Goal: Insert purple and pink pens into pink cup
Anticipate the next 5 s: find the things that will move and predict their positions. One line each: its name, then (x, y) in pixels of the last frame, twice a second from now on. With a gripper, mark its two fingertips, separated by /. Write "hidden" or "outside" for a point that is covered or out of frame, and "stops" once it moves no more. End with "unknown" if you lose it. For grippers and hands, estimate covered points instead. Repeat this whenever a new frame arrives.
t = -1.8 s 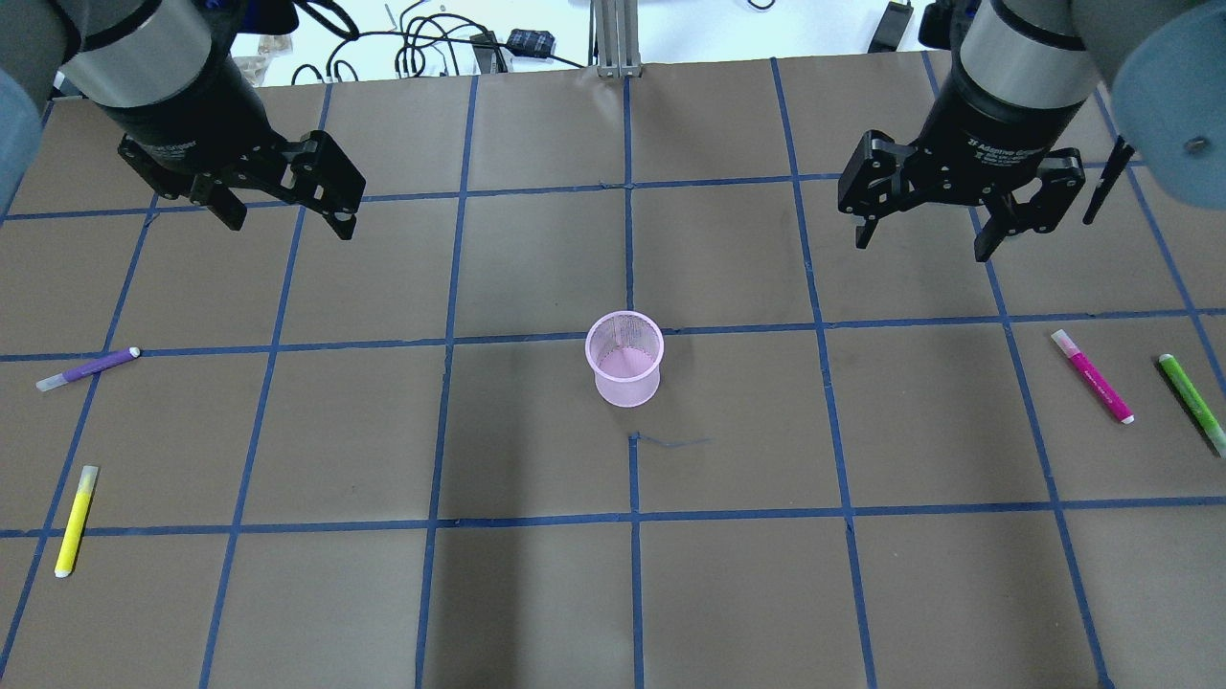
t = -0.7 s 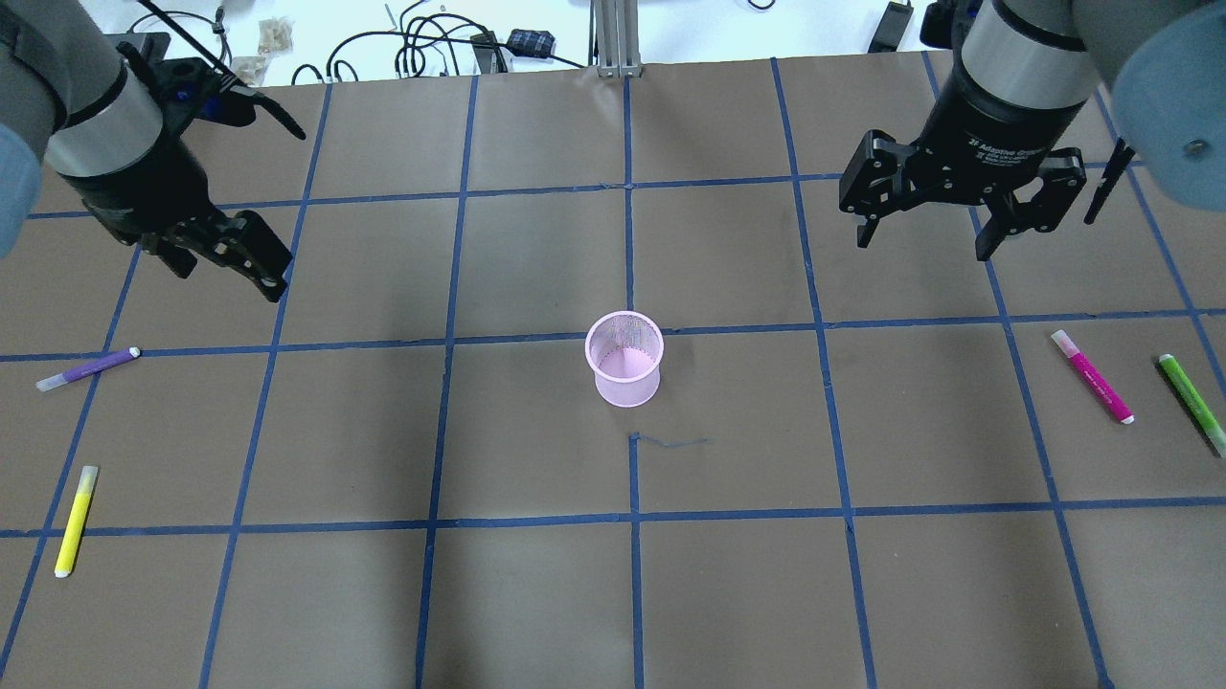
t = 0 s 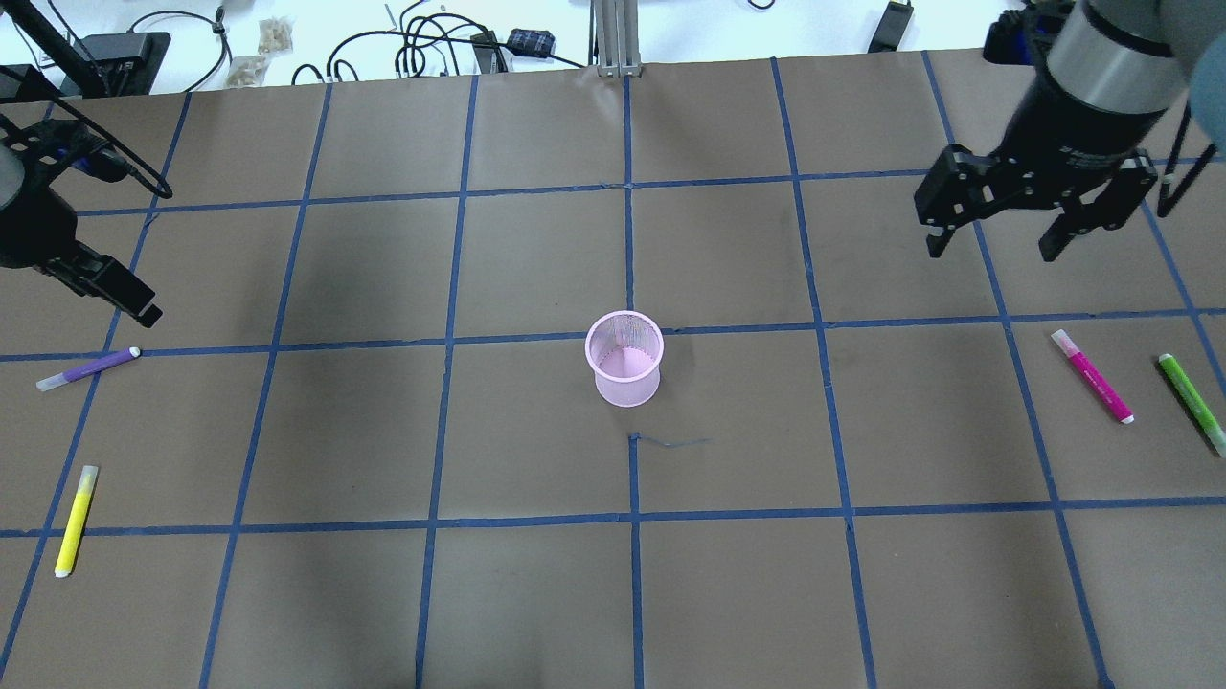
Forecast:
purple pen: (88, 369) (88, 369) (88, 369) (88, 369) (88, 369) (88, 369) (88, 369) (88, 370) (92, 358) (109, 332) (140, 312)
pink pen: (1092, 375) (1092, 375) (1092, 375) (1092, 375) (1092, 375) (1092, 375) (1092, 375) (1098, 377) (1119, 360) (1093, 310) (968, 255)
robot's left gripper: (92, 293)/(153, 321) (80, 305)/(132, 334) (100, 310)/(142, 346) (92, 332)/(129, 368) (89, 339)/(125, 375) (95, 345)/(129, 380) (103, 352)/(131, 381) (112, 360)/(121, 370) (109, 347)/(116, 354) (128, 318)/(135, 325) (160, 295)/(168, 303)
robot's right gripper: (939, 252)/(1043, 256) (1073, 279)/(1158, 264) (1139, 320)/(1204, 294) (1128, 361)/(1183, 324) (1103, 390)/(1152, 352) (1096, 402)/(1138, 371) (1094, 406)/(1128, 380) (1107, 400)/(1116, 394) (1145, 390)/(1154, 383) (1131, 330)/(1139, 321) (993, 270)/(1000, 259)

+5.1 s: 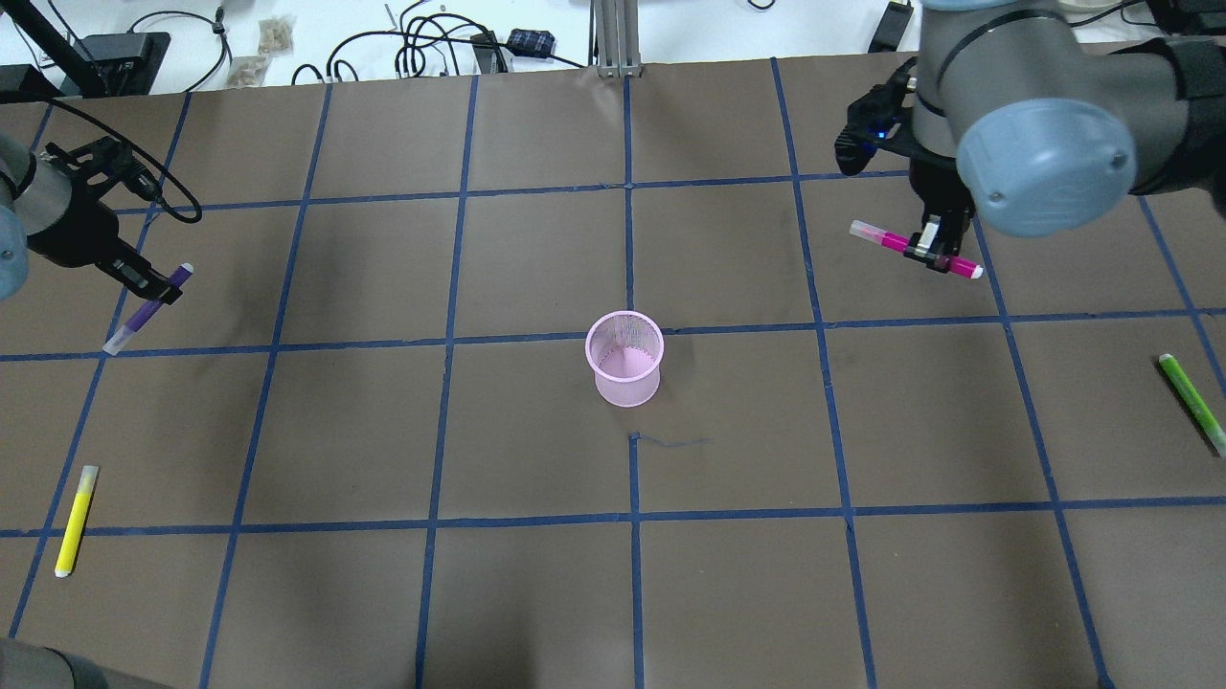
purple pen: (149, 308) (175, 300) (191, 306) (213, 298) (224, 294) (228, 291) (248, 280) (373, 252) (524, 234) (590, 244) (605, 260)
pink pen: (916, 249) (775, 291) (690, 326) (663, 343) (655, 350) (641, 351) stops
robot's left gripper: (168, 291)/(176, 298) (196, 283)/(204, 290) (210, 287)/(218, 294) (232, 281)/(241, 287) (244, 276)/(253, 282) (249, 271)/(257, 277) (254, 262)/(263, 267) (386, 225)/(398, 229) (547, 198)/(561, 201) (590, 219)/(604, 221) (605, 237)/(620, 239)
robot's right gripper: (939, 268)/(946, 256) (795, 309)/(801, 295) (719, 334)/(721, 320) (691, 345)/(693, 332) (682, 353)/(684, 339) (670, 361)/(675, 325) (719, 320)/(741, 245) (876, 244)/(929, 187) (908, 263)/(999, 244) (883, 279)/(981, 272) (886, 248)/(988, 240)

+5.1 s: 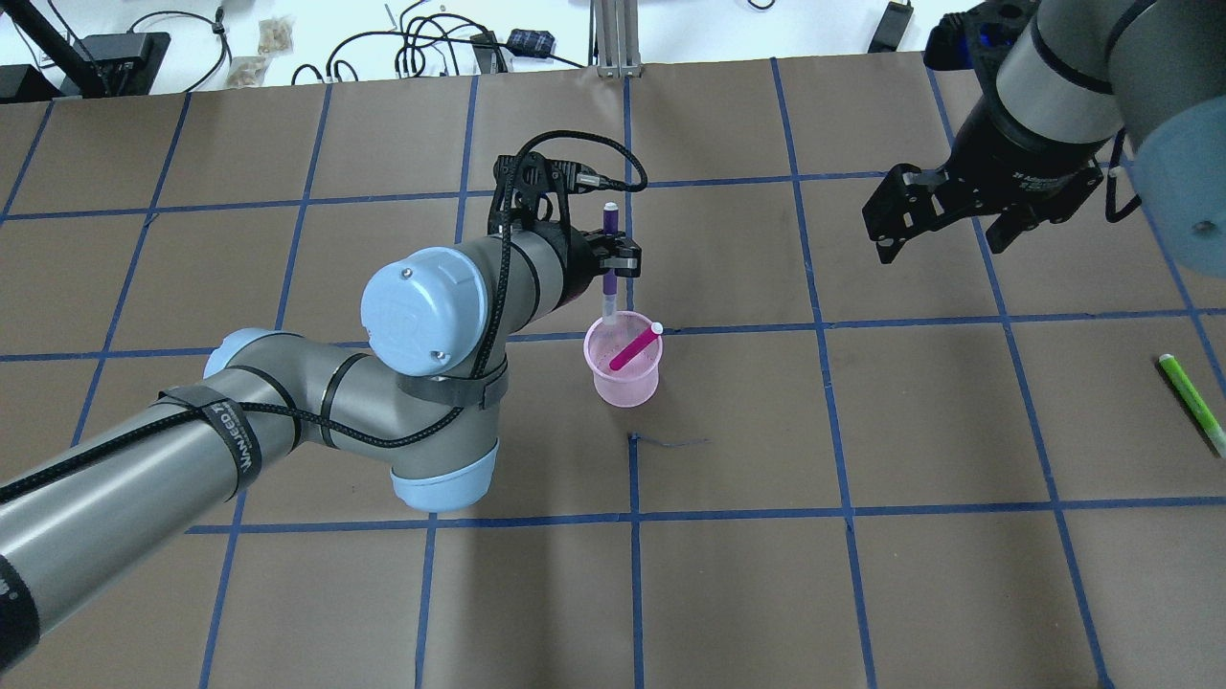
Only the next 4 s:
purple pen: (609, 264) (611, 283) (613, 303) (612, 326) (605, 348) stops
robot's left gripper: (607, 239)/(622, 241) (612, 256)/(626, 258) (617, 278)/(631, 279) (608, 295)/(639, 300) (588, 309)/(655, 317) (584, 280)/(653, 282) (488, 228)/(564, 220) (336, 215)/(427, 217) (302, 199)/(397, 198)

